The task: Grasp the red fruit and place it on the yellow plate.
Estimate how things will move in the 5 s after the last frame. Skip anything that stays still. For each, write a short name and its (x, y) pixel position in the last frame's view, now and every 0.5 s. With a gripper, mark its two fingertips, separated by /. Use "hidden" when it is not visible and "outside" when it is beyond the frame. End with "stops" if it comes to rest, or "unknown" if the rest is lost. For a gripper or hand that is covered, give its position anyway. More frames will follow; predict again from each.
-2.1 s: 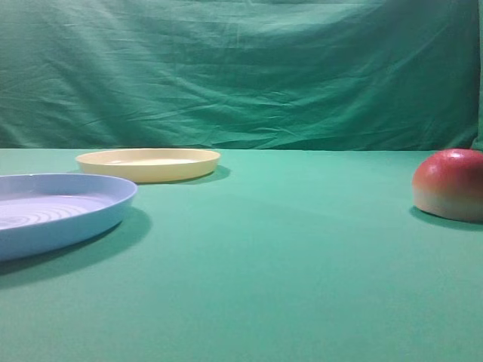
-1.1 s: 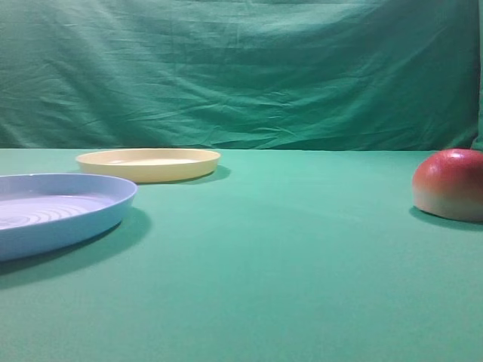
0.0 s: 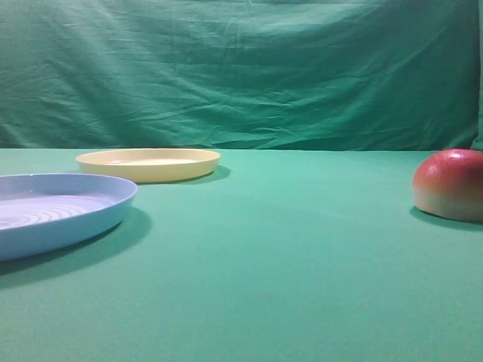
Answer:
red fruit: (456, 185) (456, 185) (456, 185) (456, 185) (460, 184) (440, 145) (338, 82) (194, 85) (157, 140) (159, 149) (159, 149)
black robot gripper: outside outside outside outside (438, 169)/(481, 167) (414, 165)/(460, 156) (313, 96)/(363, 85) (173, 95)/(213, 87) (129, 124)/(191, 126) (149, 74)/(166, 76) outside

